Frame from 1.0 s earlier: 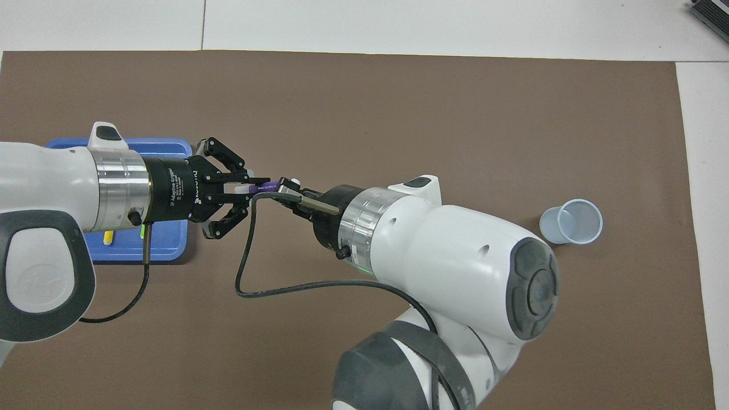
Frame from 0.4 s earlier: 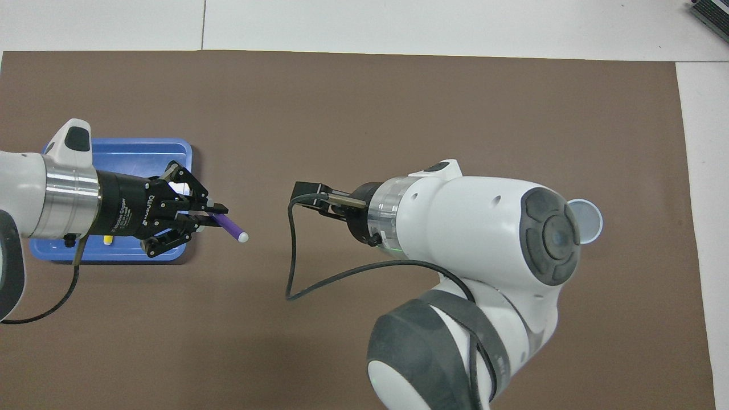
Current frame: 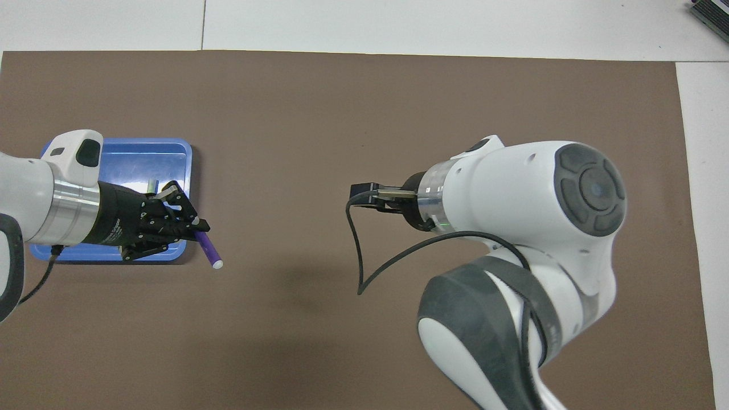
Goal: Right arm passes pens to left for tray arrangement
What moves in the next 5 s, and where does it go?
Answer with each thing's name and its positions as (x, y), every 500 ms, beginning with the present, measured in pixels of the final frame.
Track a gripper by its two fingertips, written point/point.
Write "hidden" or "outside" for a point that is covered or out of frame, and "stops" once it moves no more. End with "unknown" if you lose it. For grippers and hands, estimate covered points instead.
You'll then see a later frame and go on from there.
purple pen: (204, 244) (133, 248) (90, 228) (86, 220) (83, 212) (78, 205) (72, 206) (58, 206) stops
robot's left gripper: (183, 231)/(175, 237) (107, 236)/(98, 237) (93, 220)/(84, 220) (79, 208)/(70, 208) (82, 201)/(74, 201) (84, 203)/(77, 203) (89, 204)/(63, 204) (88, 197)/(45, 199) (80, 188)/(37, 191) (68, 170)/(22, 180) (78, 151)/(28, 164)
robot's right gripper: (450, 202)/(401, 199) (527, 194)/(477, 198) (555, 195)/(504, 199) (586, 181)/(532, 186) (583, 185)/(529, 190) (596, 172)/(540, 178) (596, 185)/(540, 191) (598, 191)/(541, 198) (607, 188)/(549, 194) (607, 186)/(549, 192) (638, 179)/(578, 182)

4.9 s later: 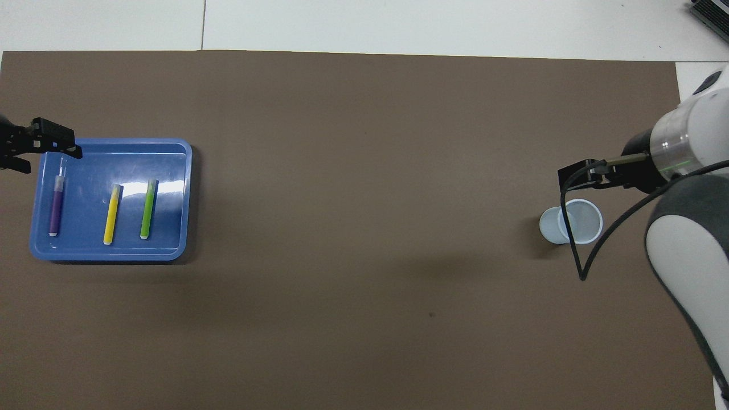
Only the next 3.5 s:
robot's left gripper: (75, 153)/(26, 167) (76, 144)/(22, 157) (77, 155)/(15, 164) (92, 162)/(31, 169) (88, 192)/(23, 198) (70, 195)/outside stops
robot's right gripper: (621, 182)/(562, 186) (668, 178)/(607, 177) (658, 178)/(598, 177) stops

